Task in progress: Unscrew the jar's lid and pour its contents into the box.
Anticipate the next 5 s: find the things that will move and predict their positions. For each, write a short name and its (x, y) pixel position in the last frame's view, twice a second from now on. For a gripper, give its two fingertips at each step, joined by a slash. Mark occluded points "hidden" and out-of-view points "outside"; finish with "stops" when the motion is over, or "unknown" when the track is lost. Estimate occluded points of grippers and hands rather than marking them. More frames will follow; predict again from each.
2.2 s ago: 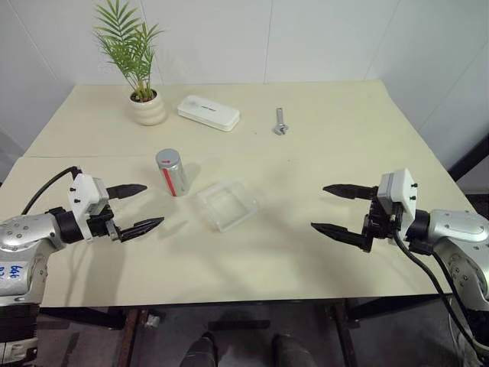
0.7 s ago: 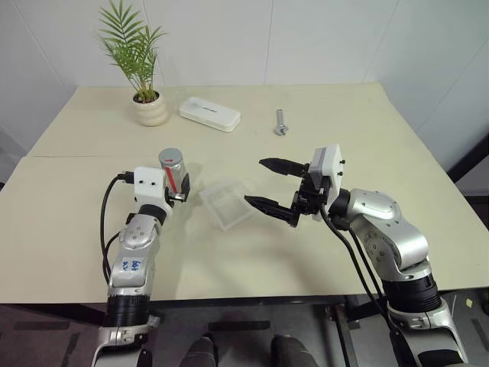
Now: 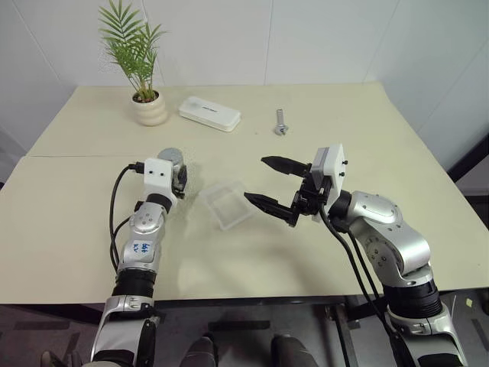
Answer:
silver jar with red stripe: (175, 174) (180, 164) (199, 172) (218, 183) (225, 191) (229, 199) (220, 191) stops
grey lid with red mark: (170, 157) (175, 145) (196, 151) (217, 162) (224, 170) (228, 179) (218, 171) (217, 172) stops
left gripper: (164, 164)/(185, 165) (173, 151)/(193, 160) (198, 157)/(214, 171) (220, 169)/(232, 184) (228, 176)/(240, 195) (233, 183)/(244, 207) (224, 175)/(235, 198) (223, 176)/(234, 199) stops
right gripper: (261, 159)/(243, 194) (255, 138)/(235, 172) (237, 131)/(216, 163) (218, 140)/(200, 165) (214, 154)/(206, 178) (217, 161)/(217, 195) (213, 147)/(210, 188) (201, 144)/(192, 182) (233, 138)/(230, 177) (217, 142)/(212, 179) (202, 146)/(193, 182)

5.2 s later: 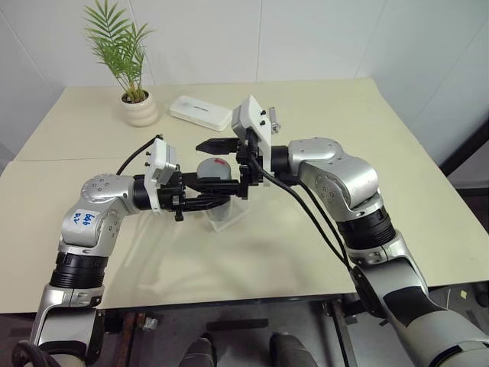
silver jar with red stripe: (216, 192) (216, 192) (215, 194) (215, 195) (215, 196) (215, 197) (212, 197) (204, 192) (198, 171) (184, 159) (194, 143)
grey lid with red mark: (214, 171) (213, 171) (213, 174) (213, 175) (213, 176) (213, 176) (231, 143) (296, 187) (306, 200) stops
left gripper: (220, 177)/(231, 200) (220, 177)/(231, 199) (219, 179)/(230, 201) (219, 181)/(230, 203) (219, 182)/(229, 203) (219, 183)/(229, 204) (216, 182)/(226, 203) (206, 178)/(218, 197) (198, 158)/(212, 174) (187, 147)/(198, 166) (200, 144)/(208, 137)
right gripper: (196, 148)/(186, 183) (207, 149)/(199, 185) (215, 152)/(210, 188) (214, 153)/(210, 189) (205, 150)/(199, 186) (201, 160)/(198, 187) (222, 128)/(216, 147) (295, 172)/(283, 187) (309, 171)/(291, 188) (283, 181)/(271, 214) (291, 177)/(274, 206)

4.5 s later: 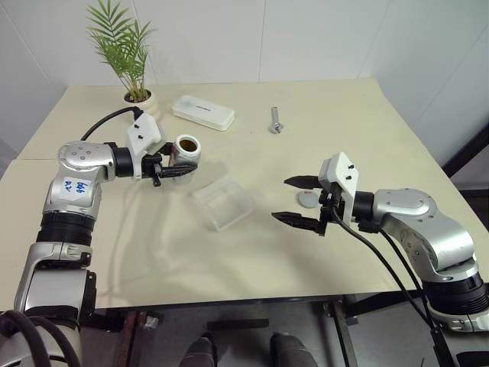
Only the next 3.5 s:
silver jar with red stripe: (184, 159) (194, 143) (201, 142) (178, 142) (140, 149) (125, 160) (111, 170) (105, 174)
left gripper: (187, 147)/(198, 166) (200, 144)/(208, 137) (208, 142)/(217, 142) (177, 138)/(193, 146) (129, 145)/(152, 151) (110, 166)/(138, 172) (91, 188)/(123, 193) (86, 200)/(118, 211)
right gripper: (283, 181)/(271, 214) (291, 177)/(274, 206) (286, 173)/(268, 200) (284, 177)/(268, 206) (286, 181)/(272, 215) (285, 180)/(272, 214) (285, 178)/(273, 213) (288, 180)/(277, 216)

